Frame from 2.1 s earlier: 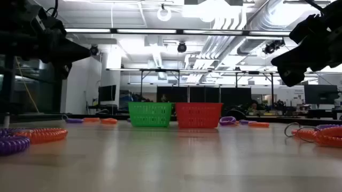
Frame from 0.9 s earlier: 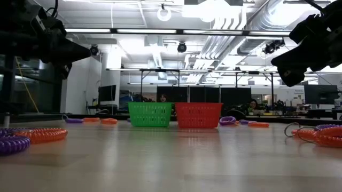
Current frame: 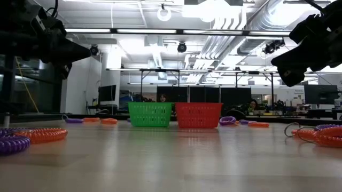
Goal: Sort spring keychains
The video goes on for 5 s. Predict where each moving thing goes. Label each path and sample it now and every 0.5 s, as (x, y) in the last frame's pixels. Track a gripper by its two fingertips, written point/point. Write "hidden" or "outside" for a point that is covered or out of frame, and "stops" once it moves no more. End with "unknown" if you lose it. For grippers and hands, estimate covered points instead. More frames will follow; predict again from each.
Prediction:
robot's left gripper: (90, 55)/(90, 53) (90, 54)/(90, 53) (94, 49)/(94, 47) (99, 38)/(105, 32) (95, 38)/(103, 36) (83, 73)/(92, 70) (83, 102)/(93, 100) (82, 110)/(92, 111) (82, 115)/(92, 116) (83, 115)/(93, 116) (80, 120)/(90, 121)

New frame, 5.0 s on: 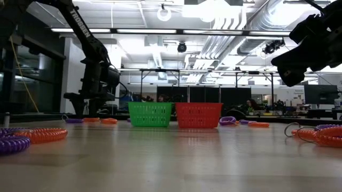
orange spring keychain: (91, 119) (91, 119) (90, 119) (89, 119) (89, 119) (91, 119) (100, 114) (119, 103) (141, 93) (151, 101) (152, 121)
robot's left gripper: (80, 120)/(90, 121) (82, 121)/(89, 121) (84, 121)/(87, 121) (85, 121)/(86, 121) (85, 121)/(86, 121) (85, 121)/(86, 121) (96, 115)/(97, 115) (117, 105)/(118, 104) (143, 93)/(144, 92) (149, 95)/(150, 95) (145, 96)/(149, 94)

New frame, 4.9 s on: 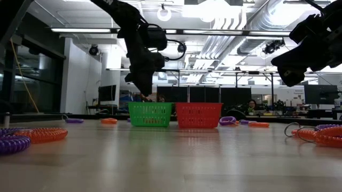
orange spring keychain: (109, 121) (109, 121) (109, 121) (109, 121) (111, 121) (112, 121) (112, 121) (126, 107) (146, 85) (148, 91) (150, 100)
robot's left gripper: (146, 96)/(149, 94) (131, 98)/(135, 96) (106, 112)/(111, 112) (106, 118)/(111, 120) (106, 121)/(111, 123) (109, 122)/(110, 122) (109, 121)/(110, 121) (125, 104)/(125, 104) (146, 86)/(146, 86) (152, 85)/(152, 84) (151, 95)/(152, 94)

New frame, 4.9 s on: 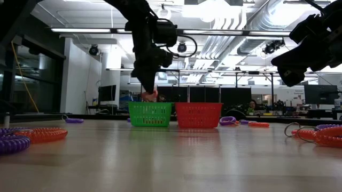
orange spring keychain: (150, 96) (151, 116) (152, 120) stops
robot's left gripper: (150, 94)/(150, 93) (148, 96)/(150, 95) (138, 97)/(142, 96) (130, 99)/(135, 99) (125, 113)/(130, 113) (127, 115)/(132, 115) (127, 120)/(132, 120) (128, 117)/(133, 117) (128, 113)/(133, 113) (125, 121)/(130, 121) (127, 121)/(127, 121)

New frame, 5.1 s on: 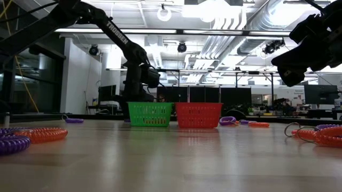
purple spring keychain: (131, 120) (136, 110) (145, 101) (167, 93) (186, 90) (191, 96) (192, 122) stops
robot's left gripper: (127, 121)/(127, 121) (132, 112)/(132, 112) (143, 99)/(143, 99) (165, 94)/(166, 94) (186, 90)/(186, 90) (188, 89)/(189, 89) (186, 90)/(190, 88) (162, 85)/(166, 83) (112, 97)/(117, 96) (68, 107)/(76, 108) (67, 113)/(77, 113)

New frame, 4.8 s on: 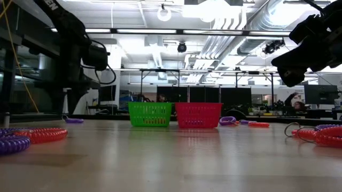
purple spring keychain: (74, 121) (74, 121) (74, 121) (75, 121) (76, 121) (88, 119) (117, 98) (146, 73) (173, 65) (190, 89) (193, 113)
robot's left gripper: (62, 112)/(71, 113) (66, 113)/(76, 114) (63, 120)/(74, 122) (64, 123)/(71, 124) (68, 124)/(70, 124) (85, 117)/(87, 117) (113, 101)/(114, 101) (145, 72)/(146, 71) (172, 65)/(173, 64) (188, 89)/(189, 89) (185, 94)/(192, 89)

